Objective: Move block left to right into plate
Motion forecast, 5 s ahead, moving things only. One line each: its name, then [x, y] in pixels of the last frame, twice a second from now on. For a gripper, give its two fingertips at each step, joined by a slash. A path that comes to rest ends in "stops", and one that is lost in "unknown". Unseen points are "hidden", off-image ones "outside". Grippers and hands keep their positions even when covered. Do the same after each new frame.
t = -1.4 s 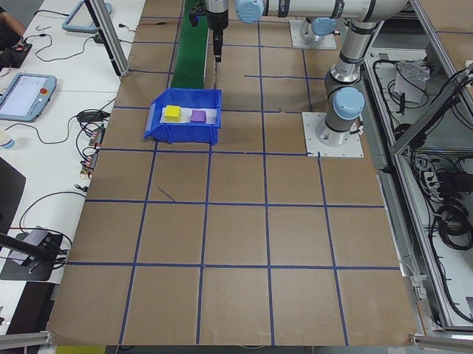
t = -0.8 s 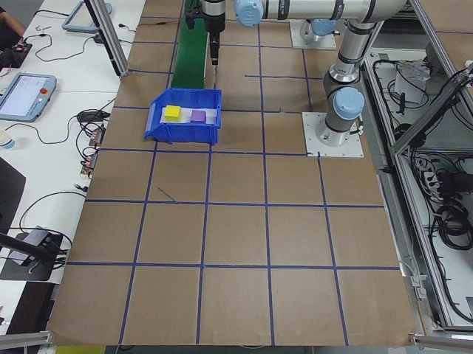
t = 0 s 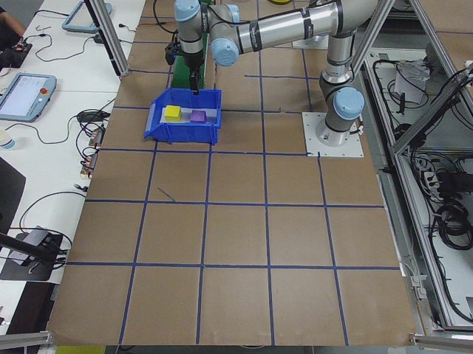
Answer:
purple block: [198, 117] [198, 117] [198, 117] [198, 117] [198, 117] [195, 102] [190, 77] [187, 64] [188, 69] [188, 67] [188, 65]
robot's left gripper: [196, 93]/[198, 79] [197, 108]/[200, 93] [198, 116]/[201, 101] [198, 121]/[201, 106] [199, 120]/[200, 115] [191, 105]/[192, 101] [189, 65]/[189, 60] [188, 64]/[189, 60] [190, 73]/[191, 59] [187, 69]/[188, 55] [182, 69]/[183, 55]

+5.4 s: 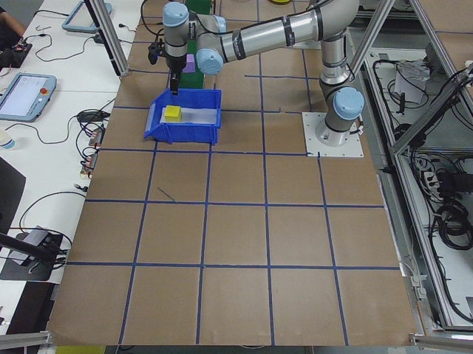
purple block: [188, 63] [189, 59] [189, 54] [190, 50] [191, 46] [191, 42] hidden hidden hidden hidden hidden
yellow block: [172, 114] [172, 114] [172, 113] [170, 113] [174, 87] [177, 60] [181, 67] [185, 74] [185, 69] [186, 64] [187, 60]
robot's left gripper: [175, 93]/[178, 78] [170, 114]/[174, 99] [173, 120]/[175, 111] [172, 115]/[173, 110] [167, 81]/[169, 76] [179, 64]/[180, 59] [183, 78]/[185, 64] [182, 73]/[184, 58] [193, 59]/[194, 44] [218, 59]/[216, 44] [224, 61]/[222, 47]

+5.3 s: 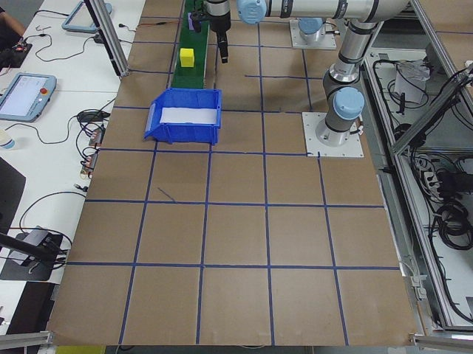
purple block: [194, 21] [194, 17] [195, 14] [195, 10] [196, 7] hidden hidden hidden hidden hidden hidden
yellow block: [187, 58] [188, 53] [188, 49] [189, 45] [190, 41] [190, 37] [191, 33] [191, 29] [192, 26] [192, 22] [193, 18]
robot's right gripper: [195, 0]/outside [194, 3]/[194, 1] [194, 4]/[194, 3] [195, 7]/[196, 5] [196, 10]/[196, 9] outside outside outside outside outside outside

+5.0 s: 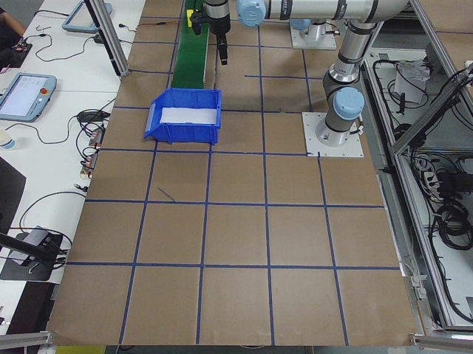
yellow block: [193, 18] [193, 14] [194, 11] [194, 8] hidden hidden hidden hidden hidden hidden hidden
robot's right gripper: outside outside outside [190, 0]/outside [194, 8]/[194, 7] outside outside outside outside outside outside

